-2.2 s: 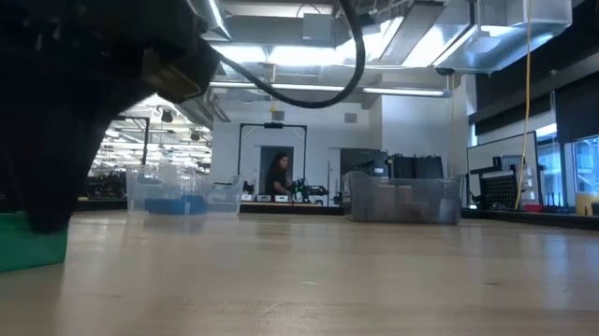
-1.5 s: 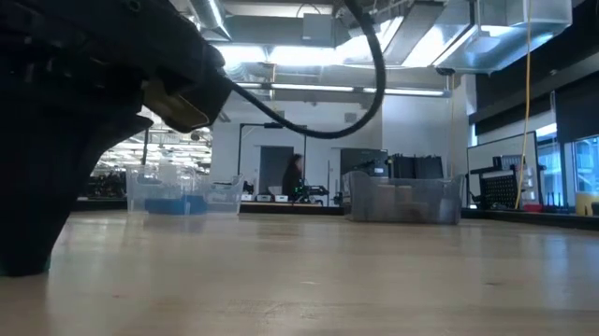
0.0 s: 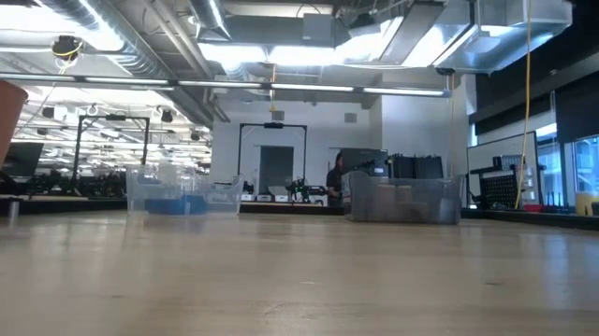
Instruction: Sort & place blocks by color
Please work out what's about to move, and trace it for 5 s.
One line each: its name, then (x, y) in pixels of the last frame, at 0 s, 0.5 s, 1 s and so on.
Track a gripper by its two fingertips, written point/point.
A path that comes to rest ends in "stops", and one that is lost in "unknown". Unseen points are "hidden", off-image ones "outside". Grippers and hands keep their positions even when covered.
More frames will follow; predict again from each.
robot's right gripper: outside outside/(403, 38) (362, 7)/(367, 52) (354, 21)/(365, 63) (353, 20)/(365, 63) (356, 14)/(364, 60) (359, 8)/(364, 58) outside outside outside outside

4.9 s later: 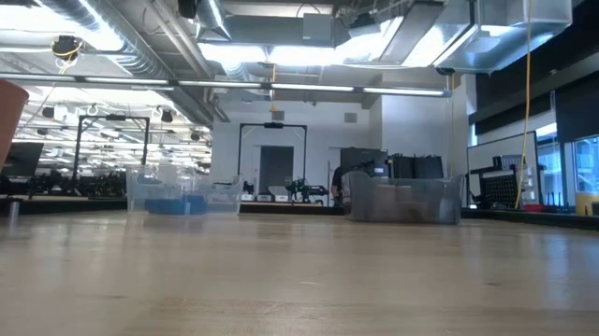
green block: hidden hidden hidden hidden hidden hidden (310, 4) (300, 4) (279, 26) (235, 41) hidden
robot's left gripper: outside outside outside outside outside outside (308, 8)/outside (308, 1)/outside (297, 12)/outside (187, 34)/(185, 20) outside
robot's right gripper: outside outside outside (556, 64)/(562, 90) outside outside outside outside/(293, 4) outside/(304, 17) (409, 38)/(415, 76) (413, 49)/(419, 82)

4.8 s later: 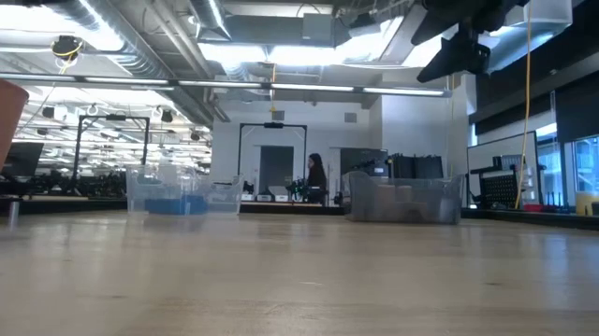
robot's left gripper: outside outside outside outside outside outside (217, 23)/(217, 23) (176, 34)/(176, 34) (163, 71)/(163, 71) (163, 79)/(162, 77) (163, 81)/(162, 80)
robot's right gripper: (415, 47)/(420, 81) (413, 49)/(420, 82) (413, 49)/(420, 83) (412, 48)/(421, 83) (409, 44)/(419, 80) (418, 24)/(423, 65) (422, 10)/(426, 54) (419, 9)/(428, 55) outside/(427, 44) (466, 10)/(465, 12) (504, 30)/(503, 30)

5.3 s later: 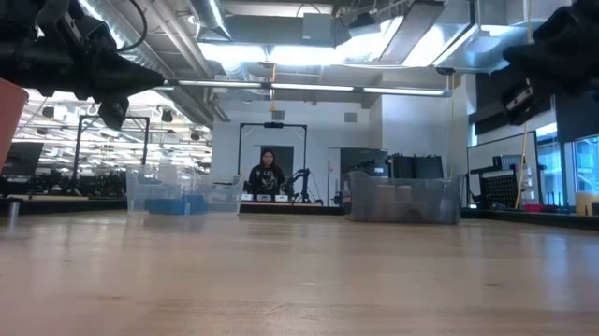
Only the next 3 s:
robot's right gripper: (506, 54)/(506, 54) (500, 73)/(497, 75) stops

